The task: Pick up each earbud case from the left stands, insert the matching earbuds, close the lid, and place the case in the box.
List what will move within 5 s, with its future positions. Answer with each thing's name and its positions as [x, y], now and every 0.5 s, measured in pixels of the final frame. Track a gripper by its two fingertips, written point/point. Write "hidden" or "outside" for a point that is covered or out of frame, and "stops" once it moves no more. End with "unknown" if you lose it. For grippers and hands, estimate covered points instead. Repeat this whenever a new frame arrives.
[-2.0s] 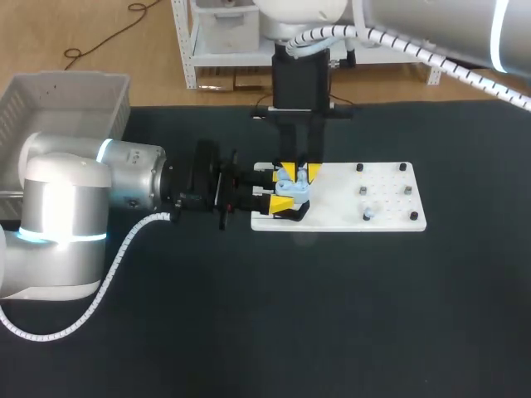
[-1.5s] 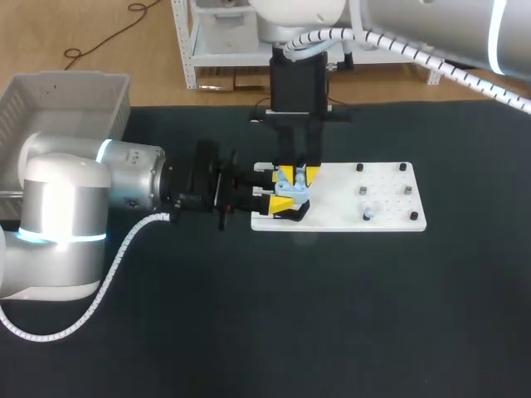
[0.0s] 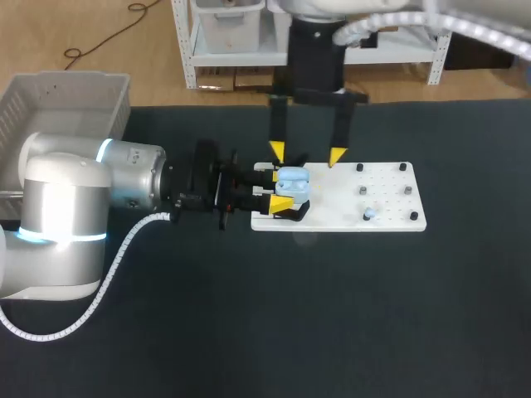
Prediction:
robot's right gripper: [285, 163]/[327, 167] [333, 155]/[370, 161] [356, 166]/[387, 173] [364, 191]/[394, 198] [359, 206]/[387, 211] [362, 213]/[387, 216] [363, 214]/[384, 217] [368, 213]/[383, 215] [370, 214]/[379, 215] [369, 212]/[378, 214] [369, 204]/[379, 205]

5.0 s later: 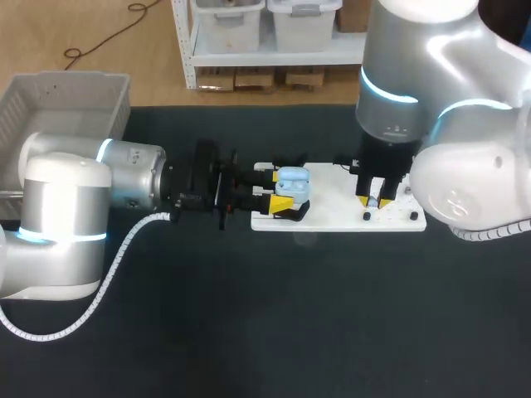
light blue earbud: [373, 203] [377, 200] [381, 197] [383, 191] [382, 178] [350, 167] [316, 162] [296, 164] [294, 166] [290, 169] [287, 174]
robot's right gripper: [369, 204]/[379, 205] [377, 199]/[388, 201] [380, 197]/[390, 199] [381, 194]/[391, 196] [381, 183]/[392, 183] [350, 165]/[361, 164] [308, 161]/[318, 158] [291, 164]/[302, 162] [290, 167]/[300, 163] [284, 171]/[294, 167] [283, 177]/[292, 173]

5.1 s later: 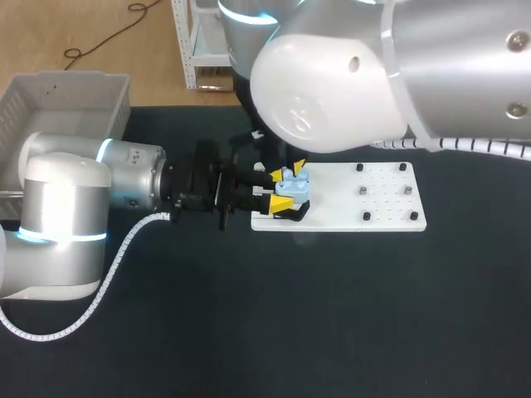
robot's right gripper: [282, 178]/[292, 174] [283, 178]/[293, 174] [284, 179]/[293, 175] [282, 179]/[292, 175] [282, 179]/[291, 175] [277, 179]/[291, 173] [265, 173]/[293, 161] [290, 149]/[346, 138] [303, 162]/[357, 152] [300, 173]/[355, 164] [312, 149]/[368, 143]

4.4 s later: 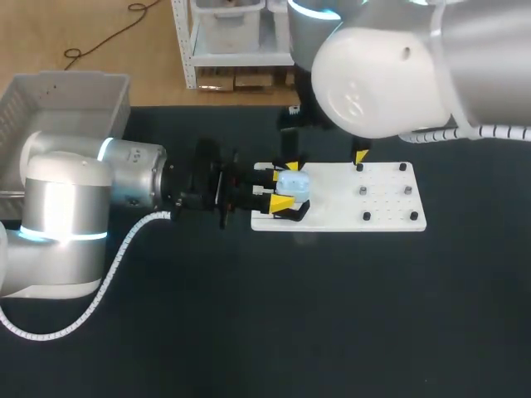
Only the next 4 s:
light blue earbud case: [294, 187] [293, 188] [293, 189] [281, 171] [234, 147] [164, 131] [92, 133] [63, 114] [42, 101]
robot's left gripper: [294, 187]/[293, 199] [294, 187]/[293, 199] [294, 187]/[293, 199] [290, 173]/[289, 185] [239, 146]/[239, 160] [154, 126]/[159, 137] [89, 134]/[96, 143] [59, 117]/[68, 124] [35, 104]/[45, 111]
robot's right gripper: [300, 171]/[354, 162] [306, 152]/[363, 146] [340, 166]/[396, 154] [352, 171]/[405, 159] stops

